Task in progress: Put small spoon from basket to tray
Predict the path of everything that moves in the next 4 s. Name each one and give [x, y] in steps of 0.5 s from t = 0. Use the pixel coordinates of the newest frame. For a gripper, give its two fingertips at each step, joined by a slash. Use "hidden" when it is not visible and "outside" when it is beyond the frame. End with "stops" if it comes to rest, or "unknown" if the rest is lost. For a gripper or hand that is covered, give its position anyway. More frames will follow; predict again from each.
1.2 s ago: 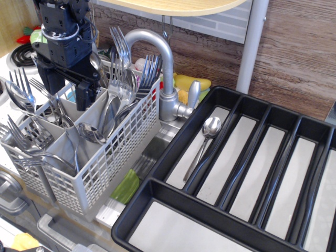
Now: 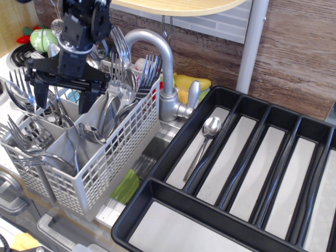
small silver spoon: [75, 143] [74, 143] [69, 145] [64, 134] [48, 83] [79, 56] [139, 63] [172, 92] [191, 117]
silver fork: [39, 151] [37, 153] [36, 153] [43, 143] [41, 148] [38, 150] stops
silver fork: [46, 165] [46, 165] [46, 165] [45, 157] [41, 155] [39, 153] stops
black robot gripper: [41, 107]/[83, 113] [40, 130]/[82, 133] [52, 135]/[71, 135] [51, 117]/[66, 119] [63, 57]/[75, 60] [111, 18]/[121, 20] [171, 18]/[180, 20] [194, 53]/[202, 53] [201, 82]/[211, 81]

